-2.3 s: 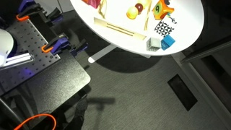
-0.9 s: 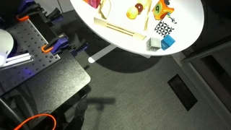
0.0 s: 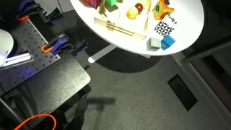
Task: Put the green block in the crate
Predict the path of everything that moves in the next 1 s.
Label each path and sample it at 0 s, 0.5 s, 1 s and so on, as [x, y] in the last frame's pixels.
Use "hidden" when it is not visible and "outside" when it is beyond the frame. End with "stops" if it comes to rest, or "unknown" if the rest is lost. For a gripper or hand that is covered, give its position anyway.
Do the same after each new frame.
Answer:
green block: [112, 0] [121, 14] [121, 14]

